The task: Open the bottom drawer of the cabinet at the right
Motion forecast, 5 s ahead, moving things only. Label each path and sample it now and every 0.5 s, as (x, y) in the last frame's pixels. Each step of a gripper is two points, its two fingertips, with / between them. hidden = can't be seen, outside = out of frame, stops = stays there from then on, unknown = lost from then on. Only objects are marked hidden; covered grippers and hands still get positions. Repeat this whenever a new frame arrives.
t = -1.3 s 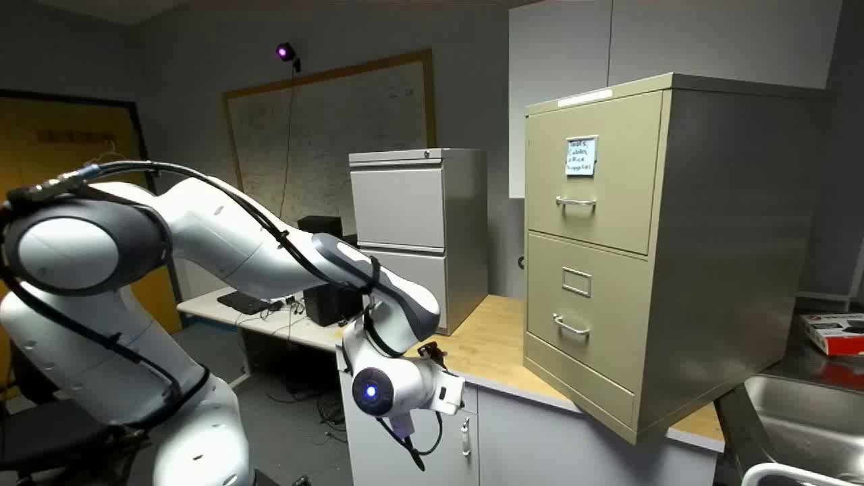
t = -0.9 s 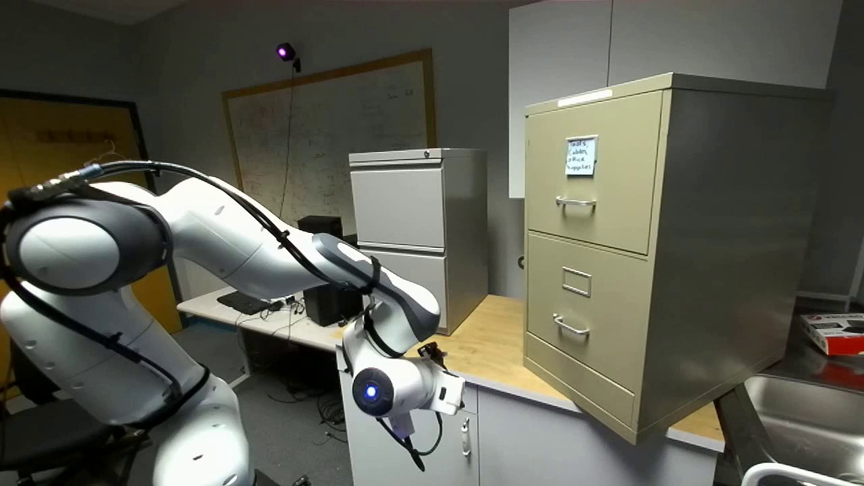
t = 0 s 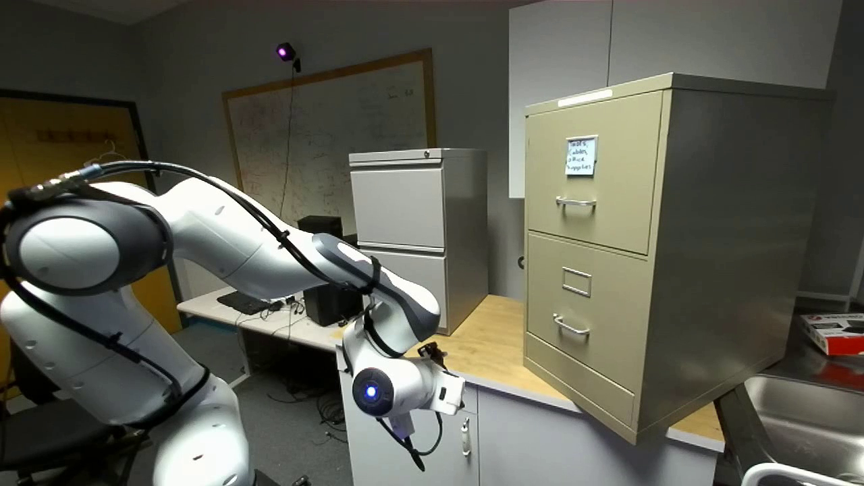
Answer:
gripper: (459, 390)/(443, 355) (459, 390)/(443, 355) (468, 361)/(452, 328) (497, 325)/(483, 292) (538, 329)/(529, 294) (559, 323)/(554, 289) (567, 338)/(565, 304) (576, 340)/(576, 320) (575, 328)/(575, 323) (573, 328)/(573, 323) (568, 329)/(569, 324)

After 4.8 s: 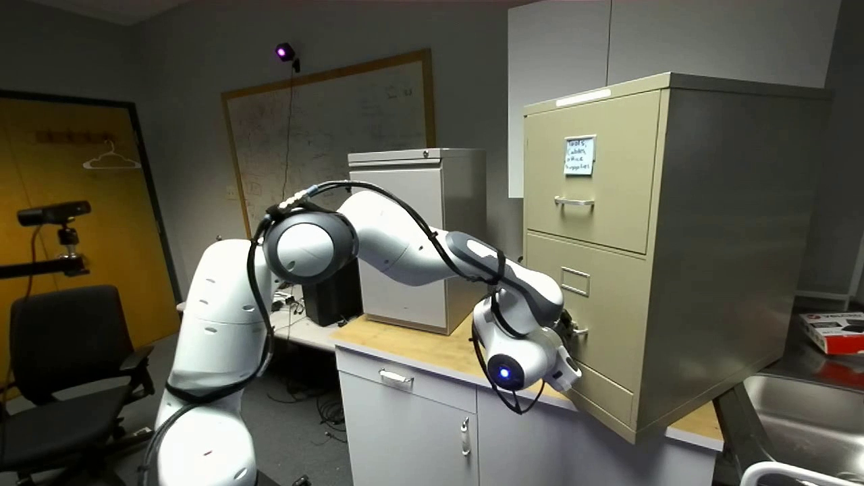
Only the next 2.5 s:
beige filing cabinet drawer: (586, 309) (580, 312) (568, 320) (559, 325) (549, 329) (540, 333)
gripper: (570, 329)/(571, 324) (560, 332)/(561, 327) (538, 340)/(539, 336) (515, 349)/(516, 344) (494, 356)/(495, 351) (483, 359)/(484, 354)

